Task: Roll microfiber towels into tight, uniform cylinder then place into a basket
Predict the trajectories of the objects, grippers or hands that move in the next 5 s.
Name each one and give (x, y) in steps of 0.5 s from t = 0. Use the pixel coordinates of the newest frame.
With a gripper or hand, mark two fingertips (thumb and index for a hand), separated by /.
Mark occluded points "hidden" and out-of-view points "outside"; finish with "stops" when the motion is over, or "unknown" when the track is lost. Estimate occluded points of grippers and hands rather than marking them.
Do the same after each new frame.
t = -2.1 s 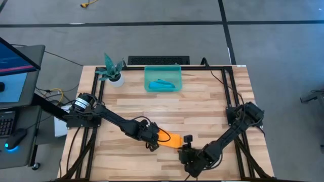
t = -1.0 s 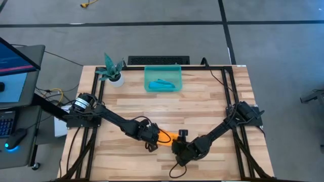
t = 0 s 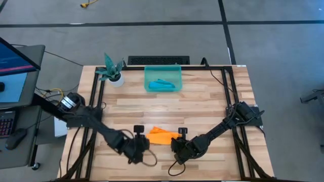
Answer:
orange microfiber towel: (164, 136) (164, 136) (164, 136) (164, 136) (164, 136) (164, 136) (164, 134) (162, 141) (160, 148) (157, 155) (157, 148)
robot's left gripper: (149, 139)/(149, 142) (152, 146)/(152, 149) (153, 145)/(153, 147) (155, 145)/(155, 148) (157, 142)/(155, 149) (152, 137)/(151, 143) (152, 130)/(153, 136) (152, 133)/(152, 133) (146, 145)/(146, 146) (141, 154)/(141, 155) (143, 143)/(143, 144)
robot's right gripper: (176, 142)/(176, 141) (176, 142)/(176, 141) (176, 142)/(176, 141) (176, 142)/(176, 141) (176, 142)/(176, 141) (176, 142)/(176, 141) (176, 142)/(176, 141) (175, 143)/(176, 142) (174, 153)/(174, 152) (172, 166)/(171, 165) (171, 163)/(171, 163)

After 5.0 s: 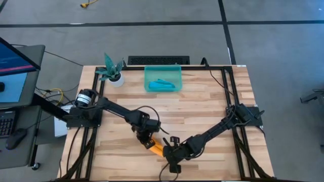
orange microfiber towel: (157, 148) (157, 147) (156, 145) (156, 144) (156, 144) stops
robot's left gripper: (143, 143)/(143, 144) (145, 141)/(145, 141) (141, 141)/(141, 141) (141, 141)/(141, 141) (141, 140)/(142, 141) (142, 139)/(143, 140) (142, 136)/(143, 139) (143, 133)/(144, 136) (151, 145)/(150, 149) (148, 136)/(148, 140) (146, 137)/(147, 140)
robot's right gripper: (171, 163)/(171, 163) (172, 161)/(172, 159) (171, 162)/(171, 158) (161, 152)/(161, 149) (166, 144)/(166, 141) stops

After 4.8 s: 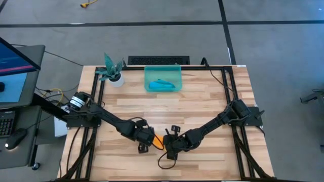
robot's left gripper: (147, 136)/(147, 139) (145, 139)/(147, 142) (145, 144)/(147, 147) (146, 144)/(147, 147) (146, 144)/(147, 147) (146, 144)/(147, 147) (146, 144)/(148, 147) (146, 144)/(147, 147) (140, 138)/(141, 141) (140, 137)/(140, 142) (143, 134)/(144, 142)
robot's right gripper: (167, 144)/(168, 142) (167, 143)/(167, 141) (169, 139)/(170, 134) (181, 138)/(182, 134) (170, 136)/(171, 133) (165, 138)/(166, 129) (164, 150)/(164, 142) (165, 148)/(165, 143) stops

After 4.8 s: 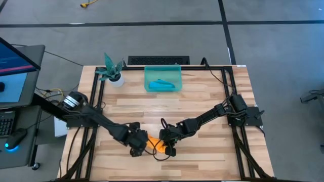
orange microfiber towel: (154, 144) (154, 144) (157, 127) (159, 108) (161, 85) (163, 67) (164, 72) (164, 73) (164, 74) stops
robot's left gripper: (141, 137)/(142, 144) (145, 137)/(145, 143) (146, 133)/(146, 134) (149, 107)/(149, 108) (151, 79)/(151, 80) (153, 68)/(153, 69) (153, 73)/(154, 73) (152, 73)/(152, 76) (152, 73)/(152, 77) (150, 74)/(150, 79) (155, 89)/(153, 94)
robot's right gripper: (165, 145)/(165, 145) (165, 145)/(165, 145) (167, 133)/(167, 132) (168, 107)/(168, 106) (169, 76)/(169, 76) (171, 67)/(171, 67) (173, 71)/(173, 70) (172, 74)/(172, 73) (172, 79)/(173, 72) (175, 76)/(176, 69) (177, 91)/(177, 84)

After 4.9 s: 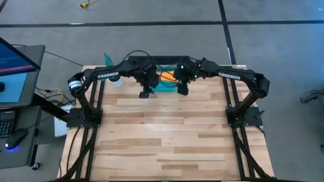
robot's left gripper: (154, 84)/(153, 88) (158, 105)/(156, 109) (150, 100)/(148, 105) (130, 95)/(130, 100) (128, 97)/(129, 101) stops
robot's right gripper: (176, 86)/(177, 79) (182, 102)/(183, 95) (196, 108)/(196, 100) (209, 109)/(208, 101) (202, 108)/(202, 100) stops

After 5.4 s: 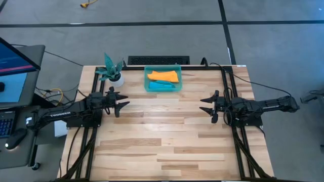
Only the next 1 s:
hand on the right: outside (1, 145)/(5, 140) (4, 144)/(14, 139)

